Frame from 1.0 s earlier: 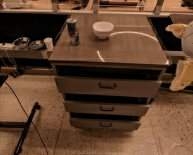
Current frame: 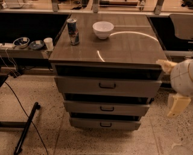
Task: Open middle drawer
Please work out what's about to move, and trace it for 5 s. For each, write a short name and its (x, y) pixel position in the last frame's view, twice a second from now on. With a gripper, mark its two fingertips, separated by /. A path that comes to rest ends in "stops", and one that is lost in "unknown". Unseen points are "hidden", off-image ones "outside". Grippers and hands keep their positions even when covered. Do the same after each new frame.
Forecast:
robot gripper with yellow fingers: (157, 62)/(167, 116) (148, 72)/(159, 121) (139, 82)/(150, 127) (135, 94)/(143, 134) (132, 100)/(141, 139) (129, 100)/(135, 136) (125, 104)/(128, 135) (123, 102)/(125, 131) (121, 101)/(121, 125) (121, 103)/(120, 120) (121, 107)/(121, 120)

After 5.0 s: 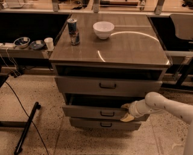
gray drawer with black handle: (106, 107) (106, 111) (106, 116) (106, 117) (106, 117) (106, 117) (106, 117) (106, 118) (106, 119) (106, 122) (106, 123)
robot gripper with yellow fingers: (121, 107)/(121, 120) (120, 114)/(121, 125) (120, 125)/(121, 128) (119, 115)/(121, 129) (118, 108)/(121, 125) (117, 112)/(118, 118) (116, 116)/(116, 118) (116, 121)/(116, 123) (116, 126)/(117, 128) (118, 129)/(119, 132) (122, 129)/(123, 132)

